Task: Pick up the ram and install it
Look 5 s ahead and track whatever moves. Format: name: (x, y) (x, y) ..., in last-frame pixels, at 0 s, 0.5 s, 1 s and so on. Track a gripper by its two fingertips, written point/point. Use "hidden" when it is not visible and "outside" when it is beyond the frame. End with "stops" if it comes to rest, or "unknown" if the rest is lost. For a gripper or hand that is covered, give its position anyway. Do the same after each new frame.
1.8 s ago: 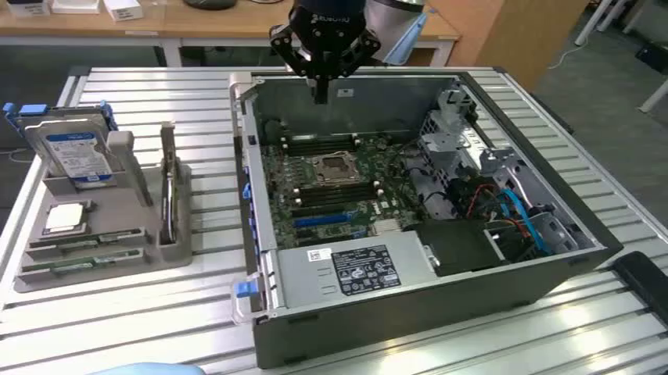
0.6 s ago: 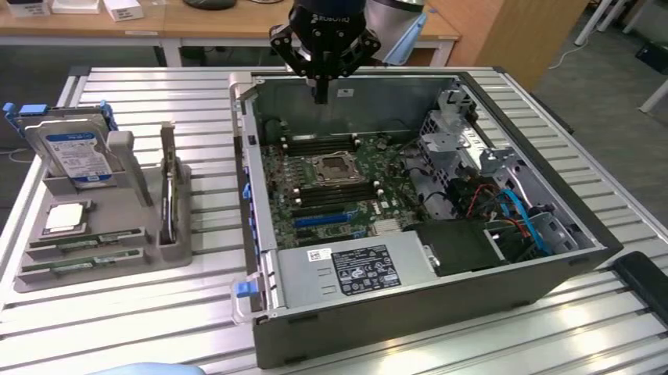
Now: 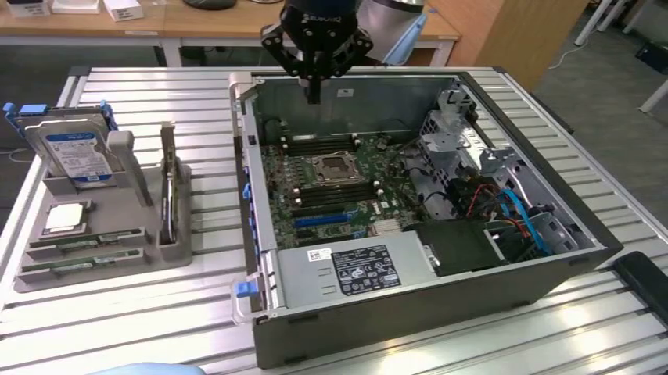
gripper: (314, 100)/(314, 100) (298, 101)/(298, 101) (280, 101)/(280, 101) (262, 102)/(262, 102) (244, 102)/(244, 102) (225, 103)/(225, 103) (206, 103)/(206, 103) (186, 104)/(186, 104) (165, 104)/(165, 104) (144, 105)/(144, 105) (122, 105)/(122, 105)

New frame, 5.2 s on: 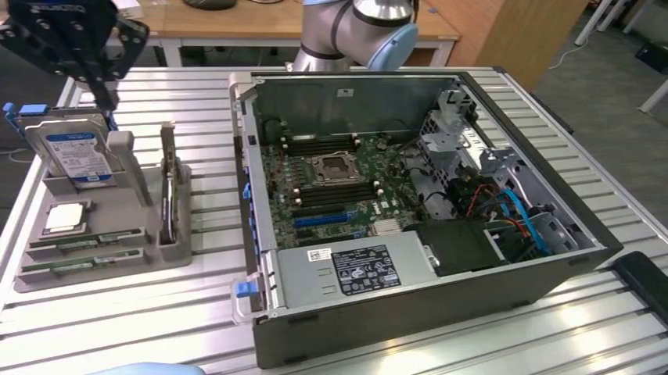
gripper: (113, 105)/(113, 105) (90, 106)/(90, 106) (67, 106)/(66, 106) (45, 107)/(45, 107) (42, 107)/(42, 107) (42, 108)/(42, 108) (44, 113)/(44, 113) (45, 116)/(45, 116) (45, 116)/(44, 116) (55, 116)/(34, 116) (55, 116)/(34, 116)

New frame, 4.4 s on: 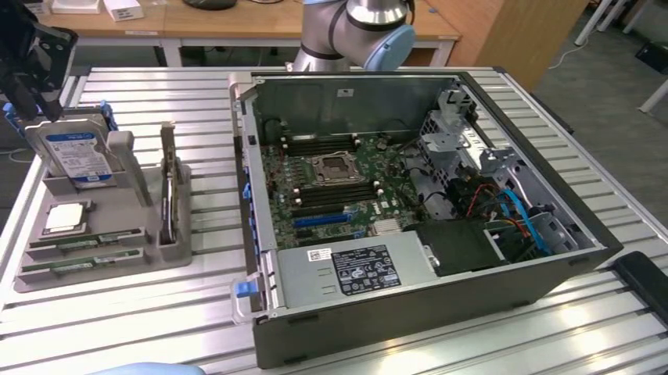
gripper: (54, 116)/(35, 116) (55, 116)/(34, 116) (55, 117)/(35, 117) (57, 120)/(37, 121) (60, 126)/(40, 126) (60, 127)/(40, 127) (60, 127)/(40, 127) (60, 127)/(40, 127) (62, 131)/(43, 131) (66, 137)/(47, 137) (69, 143)/(50, 143)

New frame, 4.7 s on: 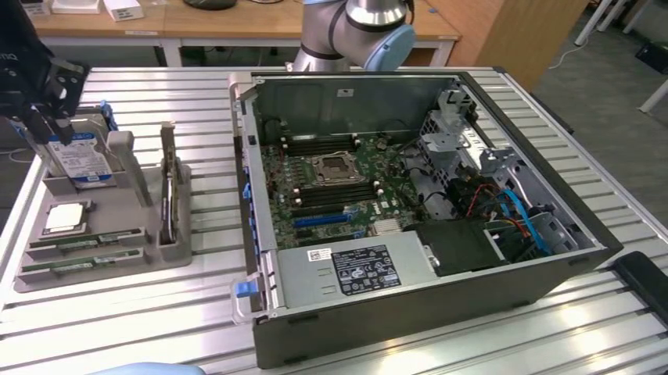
gripper: (67, 139)/(48, 139) (71, 145)/(52, 145) (74, 150)/(56, 151) (74, 150)/(56, 151) (74, 150)/(56, 152) (74, 150)/(55, 153) stops

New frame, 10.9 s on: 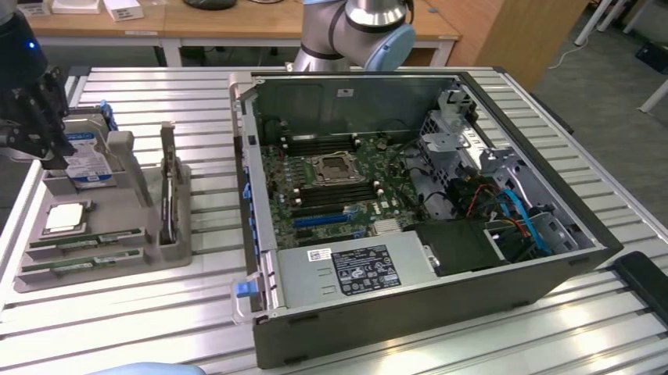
gripper: (64, 155)/(58, 167) (63, 159)/(57, 171) (60, 166)/(54, 178) (58, 172)/(51, 184) (57, 173)/(51, 185) (56, 175)/(52, 187) (57, 178)/(52, 191) (57, 184)/(53, 196) (59, 190)/(55, 203) (61, 196)/(59, 209) (64, 202)/(61, 215)

